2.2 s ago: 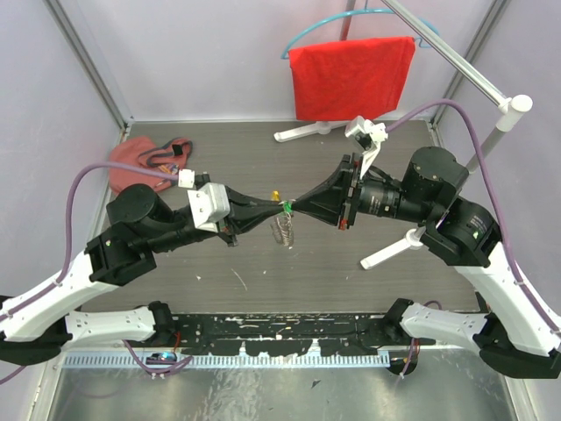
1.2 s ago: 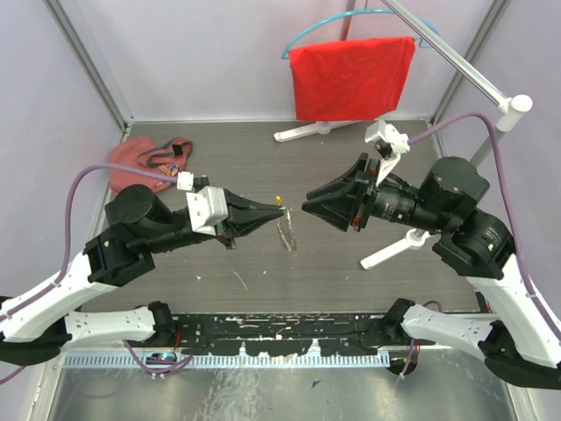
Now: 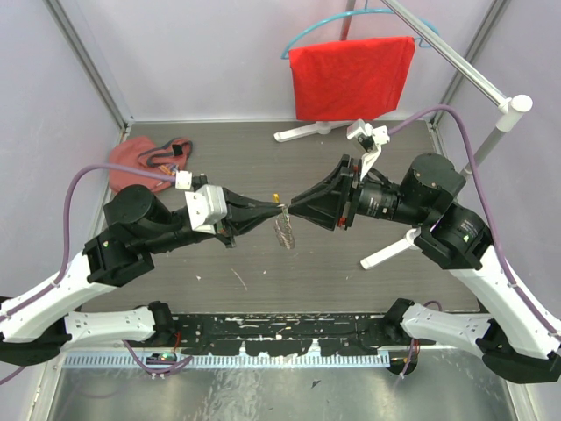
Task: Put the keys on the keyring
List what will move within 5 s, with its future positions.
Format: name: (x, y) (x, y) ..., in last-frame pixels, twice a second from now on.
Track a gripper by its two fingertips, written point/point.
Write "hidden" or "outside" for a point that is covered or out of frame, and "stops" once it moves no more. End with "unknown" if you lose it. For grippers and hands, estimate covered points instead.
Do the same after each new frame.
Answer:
large metal keyring with yellow grip: (283, 223) (281, 222) (279, 222) (271, 222) (276, 219) (283, 218) (287, 222) (293, 224) (295, 230) (295, 233) (297, 239)
key with green tag: hidden hidden hidden hidden (284, 218) (287, 220) (292, 225) (296, 229) (297, 232) (298, 235) (296, 239)
robot's left gripper: (282, 207)/(282, 207) (281, 206)/(281, 206) (282, 206)/(282, 206) (282, 205)/(282, 205) (283, 202)/(283, 202) (284, 202)/(284, 202) (292, 205)/(292, 205) (292, 207)/(292, 207) (293, 212)/(293, 212) (296, 214)/(296, 214) (297, 217)/(298, 222)
robot's right gripper: (289, 207)/(292, 201) (290, 206)/(290, 206) (290, 205)/(290, 205) (289, 204)/(289, 204) (288, 206)/(288, 206) (302, 213)/(304, 201) (302, 214)/(304, 201) (297, 216)/(297, 204) (297, 217)/(297, 209) (297, 217)/(297, 214) (300, 219)/(300, 219)

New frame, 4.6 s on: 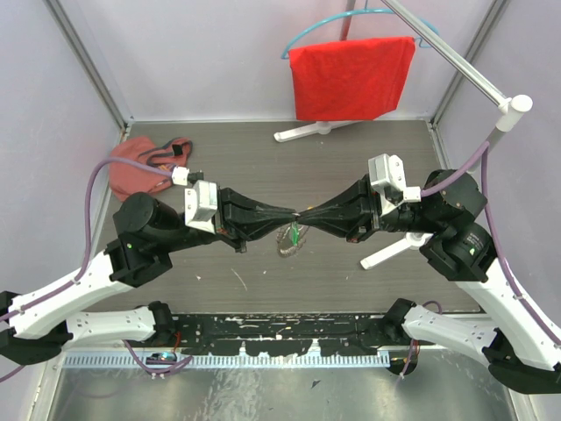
large metal keyring with yellow grip: (295, 232) (298, 241) (300, 247) (302, 247) (312, 254) (312, 254) (307, 250) (302, 245) (298, 238) (294, 223) (287, 219)
key with green tag: (295, 235) (297, 241) (298, 245) hidden (307, 250) (307, 250) (305, 247) (303, 245) (301, 239) (300, 220) (291, 210)
robot's left gripper: (296, 214)/(296, 214) (297, 221)/(297, 231) (286, 211)/(288, 234) (296, 220)/(299, 241) (301, 225)/(303, 242) (305, 231)/(306, 243) (307, 236)/(307, 243) (307, 240)/(307, 240) (299, 228)/(299, 228) (294, 211)/(294, 211) (286, 203)/(286, 203)
robot's right gripper: (297, 216)/(297, 216) (302, 221)/(302, 221) (304, 223)/(304, 223) (304, 230)/(304, 230) (309, 237)/(309, 237) (310, 239)/(310, 239) (309, 240)/(309, 240) (308, 241)/(308, 241) (312, 227)/(315, 213) (307, 206)/(312, 198) (302, 200)/(306, 193)

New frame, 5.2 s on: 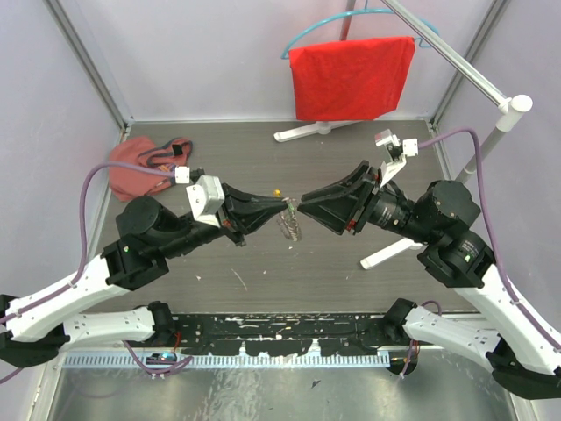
large metal keyring with yellow grip: (288, 217) (288, 218) (288, 219) (287, 219) (281, 222) (282, 224) (281, 226) (282, 224) (286, 224) (289, 227) (288, 228)
key with green tag: (292, 209) (292, 210) (291, 211) (291, 211) (291, 214) (290, 216) (288, 220) (291, 218) (293, 214) (299, 218) (297, 218)
robot's left gripper: (286, 202)/(286, 202) (287, 203)/(287, 203) (286, 203)/(286, 203) (285, 203)/(285, 203) (285, 205)/(285, 205) (285, 206)/(285, 206) (285, 207)/(285, 207) (286, 208)/(286, 208) (287, 209)/(287, 209) (290, 211)/(290, 211) (290, 212)/(290, 212)
robot's right gripper: (299, 204)/(302, 196) (295, 203)/(297, 197) (294, 205)/(296, 201) (295, 202)/(295, 202) (295, 203)/(295, 203) (290, 204)/(290, 204) (289, 205)/(289, 205) (292, 203)/(292, 203) (296, 202)/(296, 202) (299, 199)/(299, 199) (300, 204)/(300, 204)

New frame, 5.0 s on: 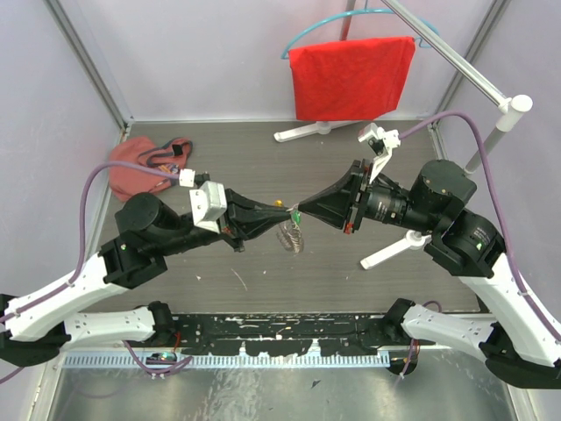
large metal keyring with yellow grip: (288, 228) (290, 228) (292, 233) (280, 244) stops
key with green tag: (296, 218) (297, 225) (295, 231) (286, 249) (292, 256) (300, 254) stops
robot's left gripper: (290, 212)/(290, 212) (293, 212)/(293, 212) (294, 215)/(294, 215) (279, 238)/(279, 238) (287, 250)/(287, 250) (296, 230)/(305, 241) (256, 194)/(282, 212) (194, 201)/(227, 206) (189, 206)/(222, 210) (192, 208)/(225, 211) (196, 212)/(228, 215)
robot's right gripper: (300, 203)/(300, 203) (325, 193)/(336, 180) (344, 190)/(373, 174) (349, 189)/(381, 174) (344, 193)/(374, 178) (350, 190)/(381, 183) (357, 186)/(393, 185) (377, 196)/(414, 195) (379, 196)/(417, 196) (374, 192)/(412, 195) (370, 192)/(408, 193)

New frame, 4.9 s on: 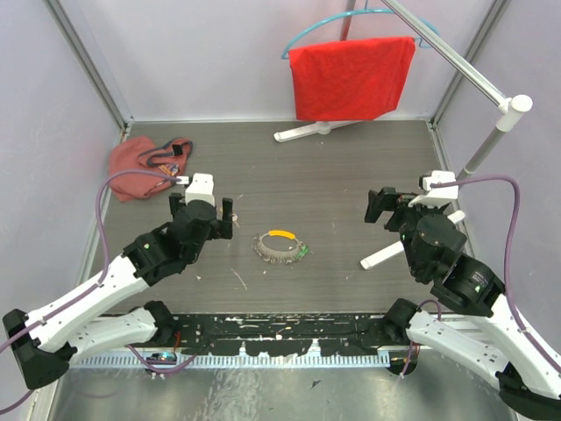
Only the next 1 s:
robot's left gripper: (195, 211)/(228, 214) (191, 210)/(224, 213) (184, 208)/(218, 210)

